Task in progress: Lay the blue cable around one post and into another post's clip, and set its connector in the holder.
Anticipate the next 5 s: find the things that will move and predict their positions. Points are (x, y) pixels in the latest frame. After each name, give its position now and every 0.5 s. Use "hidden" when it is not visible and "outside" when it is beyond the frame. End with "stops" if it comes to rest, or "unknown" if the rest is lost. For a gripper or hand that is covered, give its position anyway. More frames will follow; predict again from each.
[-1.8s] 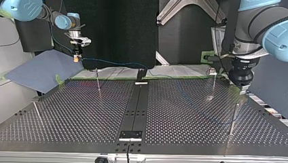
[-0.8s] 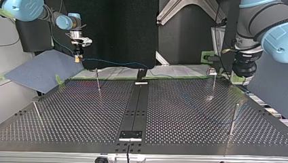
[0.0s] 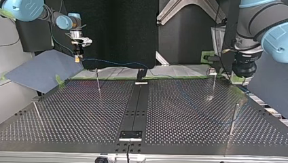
robot's left gripper: (242, 78) (234, 84) (202, 77) (181, 64) (167, 58) (150, 57) (141, 63) (144, 68) (140, 70) (139, 70) (140, 66)

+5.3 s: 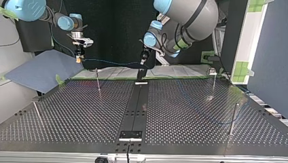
robot's left gripper: (142, 62) (140, 57) (136, 60) (138, 62) (138, 65) (139, 63) (139, 66) (138, 66) (136, 67) stops

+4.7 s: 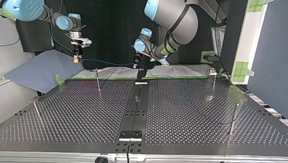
blue cable: (180, 88) (180, 87) (180, 87) (179, 87) (178, 85) (177, 83) (176, 81) (174, 81) stops
robot's left gripper: (135, 66) (135, 66) (135, 66) (134, 66) (128, 64) (123, 62) (120, 62) (117, 59) (117, 59) (115, 62) (113, 66)
robot's right gripper: (78, 60) (78, 60) (78, 59) (78, 59) (75, 59) (72, 57) (67, 59) (65, 62) (60, 67) (58, 68) (57, 70)

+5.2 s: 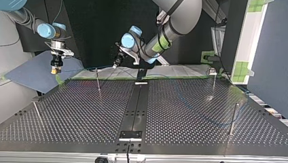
robot's left gripper: (114, 67) (116, 69) (118, 70) (120, 67) (120, 68) (120, 70) (120, 70) (120, 70) (120, 71) (120, 73) (120, 76)

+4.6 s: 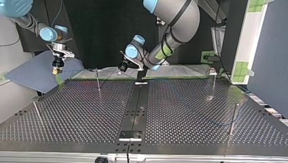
robot's left gripper: (120, 73) (120, 76) (120, 75) (118, 70) (119, 65) (111, 58) (107, 60) (109, 63) stops
robot's right gripper: (57, 72) (57, 73) (58, 73) (62, 73) (65, 73) stops

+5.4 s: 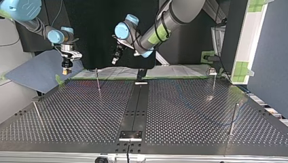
blue cable: (175, 83) (175, 83) (175, 83) (175, 83) (175, 83) (175, 83) (175, 83) (174, 84) (172, 84) (169, 85) (166, 86)
robot's left gripper: (114, 61) (117, 65) (121, 64) (126, 60) (132, 57) (141, 55) (152, 54) (163, 49) (164, 46) stops
robot's right gripper: (67, 72) (67, 72) (68, 72) (69, 72) (69, 72) (69, 72) (70, 72) (68, 72) (65, 76) (63, 81) (60, 86)

